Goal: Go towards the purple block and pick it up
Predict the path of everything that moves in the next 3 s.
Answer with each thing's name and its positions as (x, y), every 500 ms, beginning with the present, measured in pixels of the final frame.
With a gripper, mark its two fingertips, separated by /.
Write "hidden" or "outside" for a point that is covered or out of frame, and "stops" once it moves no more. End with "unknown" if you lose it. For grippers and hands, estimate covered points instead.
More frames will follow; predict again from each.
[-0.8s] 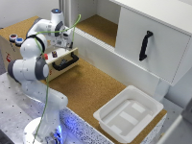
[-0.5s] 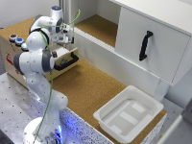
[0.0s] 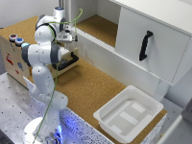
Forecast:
gripper: (66, 44)/(55, 44) (65, 46)/(54, 45) (62, 47)/(52, 47) (63, 49)/(53, 48) (62, 49)/(51, 49) (59, 50)/(52, 50) (57, 48)/(53, 48)

